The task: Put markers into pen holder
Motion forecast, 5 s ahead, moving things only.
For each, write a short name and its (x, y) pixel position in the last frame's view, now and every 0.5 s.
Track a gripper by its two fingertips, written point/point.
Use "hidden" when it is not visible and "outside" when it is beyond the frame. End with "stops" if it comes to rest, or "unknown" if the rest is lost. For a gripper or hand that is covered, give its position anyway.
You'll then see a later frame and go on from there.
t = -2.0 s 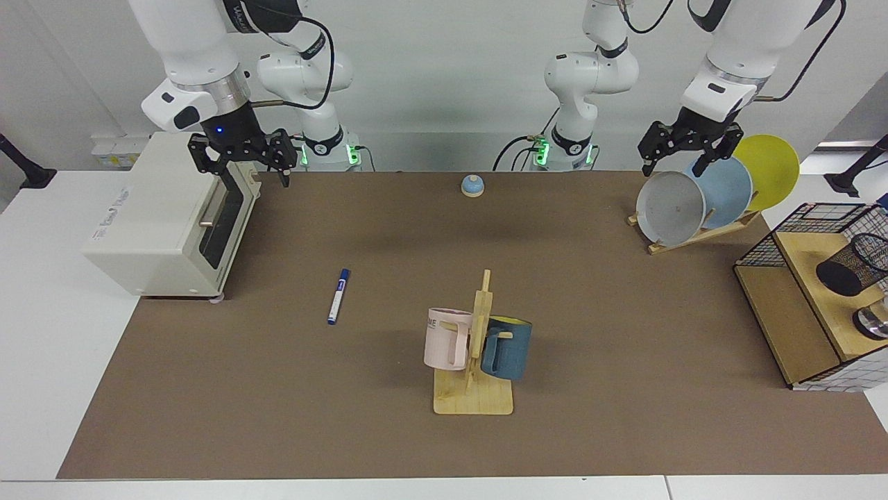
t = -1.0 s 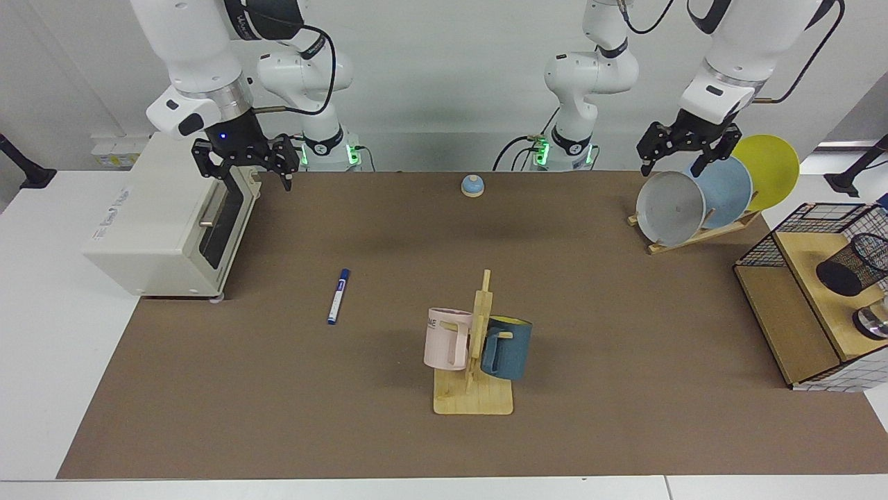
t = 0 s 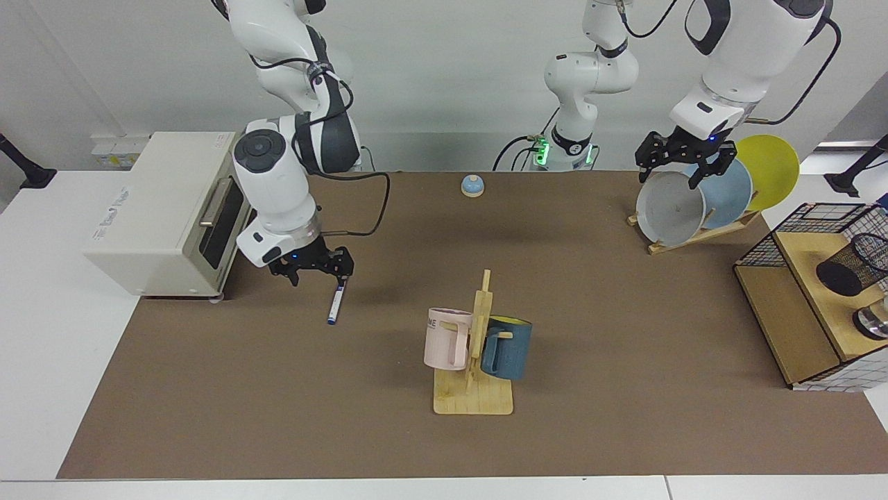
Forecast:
white marker with blue cap: (339, 296) (339, 296) (339, 296) (339, 296) (340, 295) (347, 286) (368, 255) (412, 227) (462, 211) (487, 207) (494, 207)
robot's left gripper: (642, 181)/(689, 186) (646, 182)/(692, 187) (645, 183)/(691, 188) (646, 183)/(692, 188) (642, 183)/(688, 189) (634, 182)/(682, 195) (611, 173)/(649, 200) (579, 167)/(608, 201) (524, 170)/(546, 204) (507, 173)/(527, 207) (501, 181)/(516, 204)
robot's right gripper: (309, 295)/(350, 296) (314, 312)/(351, 314) (319, 314)/(348, 316) (331, 316)/(337, 317) (334, 316)/(341, 317) (350, 279)/(357, 281) (388, 246)/(395, 249) (429, 229)/(435, 232) (460, 220)/(465, 224) (467, 223)/(471, 228) (472, 220)/(476, 225)

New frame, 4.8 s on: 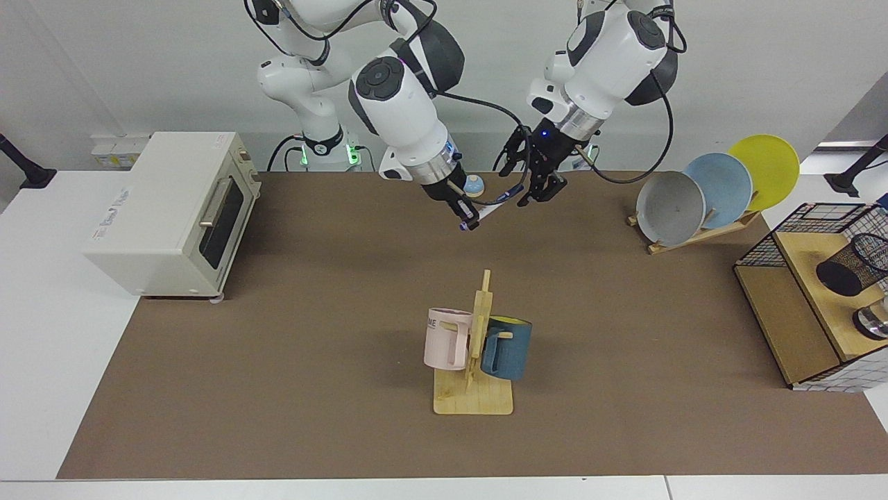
white marker with blue cap: (493, 207) (496, 206) (497, 206) (498, 209) (522, 218) (572, 228) (655, 231) (746, 231) (810, 230) (861, 227) (885, 233)
robot's left gripper: (502, 177)/(519, 205) (505, 191)/(511, 200) (506, 194)/(510, 200) (509, 195)/(513, 202) (523, 201)/(528, 207) (580, 211)/(585, 216) (661, 212)/(668, 216) (766, 211)/(773, 216) (858, 203)/(863, 209) outside outside
robot's right gripper: (470, 221)/(474, 226) (474, 218)/(478, 223) (472, 214)/(481, 225) (415, 204)/(448, 220) (294, 209)/(339, 212) (256, 210)/(303, 210) stops

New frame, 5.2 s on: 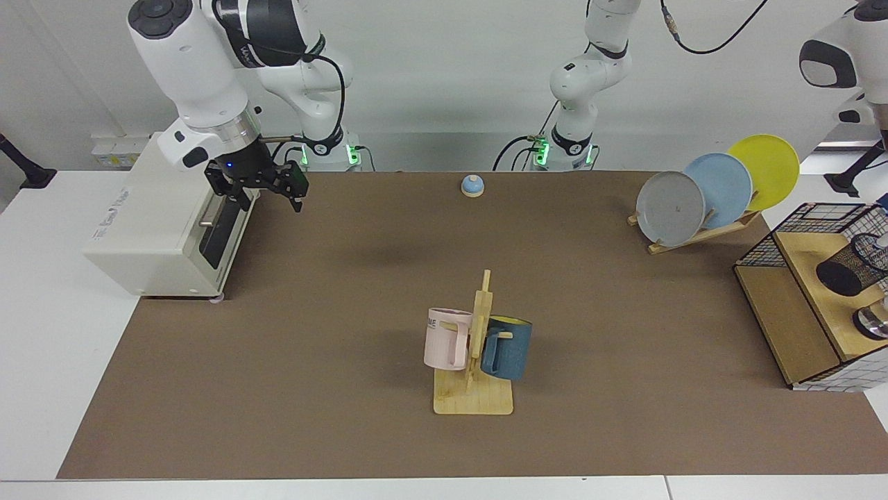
white marker with blue cap: (885, 239) (884, 242) (884, 243) (857, 267) stops
robot's left gripper: outside outside outside (857, 201)/outside (733, 209)/(788, 229) (669, 214)/(724, 222) (644, 212)/(694, 212) (646, 202)/(696, 200) (640, 199)/(690, 199) (644, 195)/(692, 196) (647, 190)/(696, 191)

